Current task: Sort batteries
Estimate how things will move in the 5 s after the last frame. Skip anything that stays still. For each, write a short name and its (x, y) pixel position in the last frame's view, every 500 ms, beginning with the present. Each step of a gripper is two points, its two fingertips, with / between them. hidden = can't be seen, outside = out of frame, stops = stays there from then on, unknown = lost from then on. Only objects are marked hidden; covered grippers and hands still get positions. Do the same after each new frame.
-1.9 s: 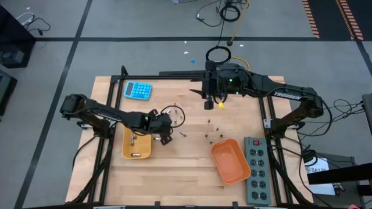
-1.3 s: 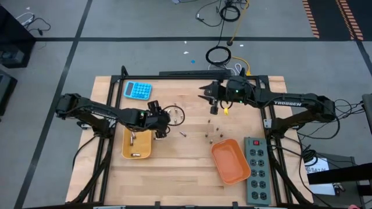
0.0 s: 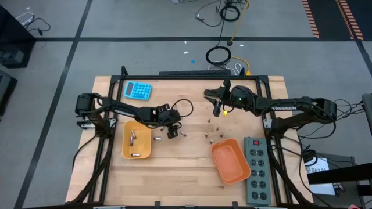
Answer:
silver battery: (157, 138) (157, 138) (157, 138) (157, 138) hidden hidden hidden hidden hidden (144, 132) (144, 132)
silver battery: (135, 154) (135, 154) (135, 154) (135, 154) (135, 154) (135, 154) (138, 145) (139, 140) stops
robot's left gripper: (176, 117)/(178, 125) (176, 118)/(178, 121) (172, 123)/(172, 125) (146, 135)/(148, 140) (157, 129)/(159, 136) (159, 135)/(160, 141) (163, 138)/(163, 139) (145, 133)/(146, 136) (160, 118)/(162, 123) (163, 123)/(164, 127) (163, 125)/(164, 129)

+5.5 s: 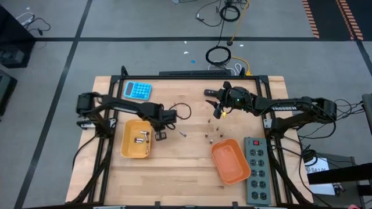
robot's left gripper: (161, 126)/(161, 126) (146, 129)/(147, 132) (162, 111)/(164, 116) (165, 113)/(167, 120) (167, 109)/(170, 118) (168, 113)/(170, 117) (169, 116)/(170, 117) (145, 136)/(145, 137) (150, 118)/(153, 125) (170, 109)/(172, 116) (174, 107)/(175, 114)

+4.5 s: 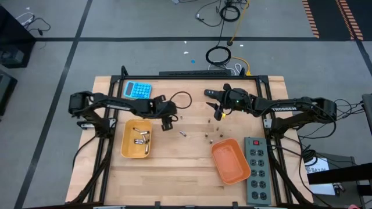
silver battery: (138, 142) (138, 142) (138, 142) (138, 142) hidden (137, 147) (136, 150) (134, 154) (134, 154) hidden hidden
robot's left gripper: (170, 109)/(172, 116) (174, 107)/(175, 114) (176, 109)/(178, 114) (173, 113)/(174, 114) (142, 139)/(142, 141) (146, 126)/(148, 135) (167, 107)/(170, 116) (172, 108)/(175, 117) (175, 111)/(178, 120) (178, 122)/(179, 131) (173, 135)/(174, 144)
robot's right gripper: (206, 102)/(208, 97) (206, 102)/(208, 97) (206, 102)/(208, 97) (206, 102)/(208, 97) (205, 106)/(207, 101) (204, 106)/(206, 101) (206, 114)/(208, 109) (206, 124)/(207, 118) (204, 136)/(205, 129) stops

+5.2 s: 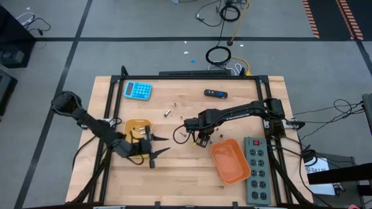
robot's left gripper: (169, 140)/(170, 148) (164, 144)/(166, 152) (164, 144)/(166, 152) (164, 144)/(166, 152) (164, 144)/(166, 152) (164, 144)/(166, 152) (164, 142)/(165, 150) (158, 140)/(160, 148) (166, 143)/(166, 151) (171, 159)/(168, 168) (173, 164)/(169, 172)
robot's right gripper: (204, 136)/(207, 130) (205, 138)/(208, 133) (205, 136)/(206, 135) (202, 133)/(202, 133) (200, 134)/(203, 129) (202, 133)/(203, 129) (200, 129)/(201, 128) (207, 140)/(207, 139) (223, 159)/(224, 157) (221, 152)/(225, 145) (205, 116)/(209, 110)

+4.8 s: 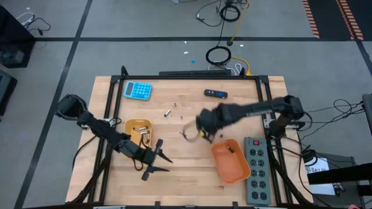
black and copper battery: hidden (209, 121) hidden hidden hidden hidden hidden hidden hidden hidden (229, 162)
robot's right gripper: (209, 126)/(213, 120) (204, 111)/(208, 106) (207, 119)/(212, 113) (209, 123)/(213, 117) (207, 124)/(212, 118) (207, 123)/(210, 119) (209, 122)/(209, 121) (211, 121)/(211, 121) (218, 140)/(218, 140) (225, 150)/(227, 144) (218, 128)/(222, 123)

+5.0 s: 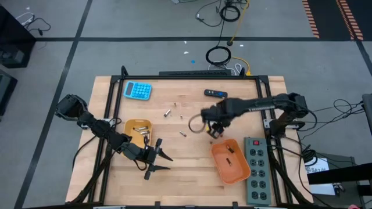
robot's left gripper: (173, 161)/(170, 169) (173, 162)/(170, 170) (171, 166)/(168, 174) (171, 165)/(168, 174) (171, 165)/(168, 174) (171, 165)/(168, 173) (171, 165)/(168, 173) (171, 165)/(168, 173) (172, 155)/(171, 163) (175, 133)/(177, 140) (173, 113)/(176, 118)
robot's right gripper: (218, 128)/(222, 123) (215, 130)/(220, 124) (216, 131)/(221, 125) (216, 131)/(220, 126) (216, 132)/(220, 127) (217, 133)/(222, 129) (220, 130)/(220, 130) (209, 126)/(209, 126) (226, 150)/(227, 150) (224, 147)/(226, 141) (219, 130)/(220, 124)

